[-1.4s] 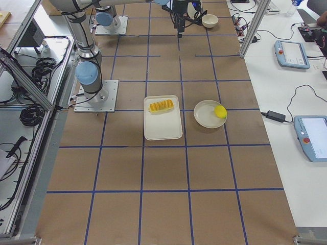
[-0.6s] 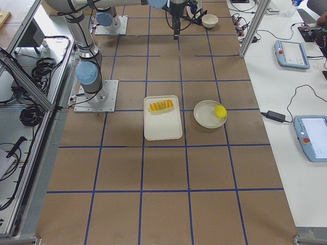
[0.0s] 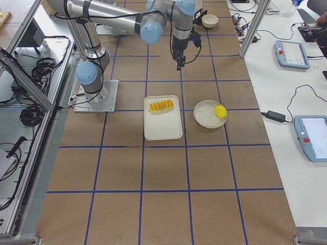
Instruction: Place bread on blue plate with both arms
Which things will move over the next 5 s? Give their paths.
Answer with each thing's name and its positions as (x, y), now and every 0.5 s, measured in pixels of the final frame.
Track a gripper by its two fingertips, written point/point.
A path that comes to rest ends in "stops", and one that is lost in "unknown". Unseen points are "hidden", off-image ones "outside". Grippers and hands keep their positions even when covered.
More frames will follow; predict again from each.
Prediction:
yellow ridged bread: (161, 106) (161, 106) (161, 106) (161, 106) (161, 106) (162, 106) (162, 97) (163, 78) (165, 55) (167, 32) (167, 29)
left gripper: (179, 70)/(180, 67) (174, 84)/(175, 80) (169, 97)/(170, 93) (165, 109)/(165, 104) (164, 110)/(163, 105) (164, 108)/(163, 104) (165, 98)/(163, 95) (165, 80)/(164, 76) (167, 57)/(166, 54) (169, 34)/(168, 31) (168, 31)/(168, 28)

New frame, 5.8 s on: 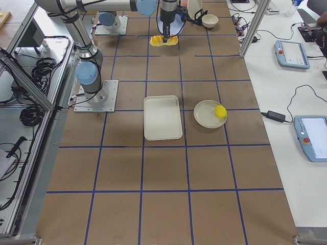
yellow ridged bread: (164, 41) (164, 42) (164, 43) (170, 45) (176, 46) (182, 47) (183, 49) (183, 51) (183, 54) stops
blue plate: (170, 24) (176, 37) (181, 50) (182, 51) stops
left gripper: (165, 42)/(165, 39) (165, 44)/(165, 41) (166, 45)/(166, 42) (171, 47)/(171, 43) (177, 48)/(177, 44) (183, 49)/(183, 45) (184, 50)/(184, 47) (184, 52)/(184, 48) (184, 53)/(184, 49) (194, 49)/(194, 45) (207, 44)/(207, 40)
right gripper: (172, 15)/(172, 13) (178, 29)/(178, 26) (183, 42)/(183, 39) (184, 38)/(184, 35) (184, 34)/(184, 31) (184, 29)/(184, 27) outside outside outside outside outside

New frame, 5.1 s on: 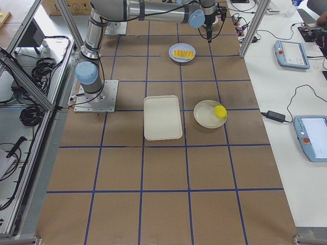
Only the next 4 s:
left gripper: (209, 43)/(209, 39) (200, 47)/(200, 44) (191, 52)/(191, 48) (181, 54)/(181, 51) (175, 53)/(175, 50) (177, 51)/(177, 48) (178, 49)/(179, 46) stops

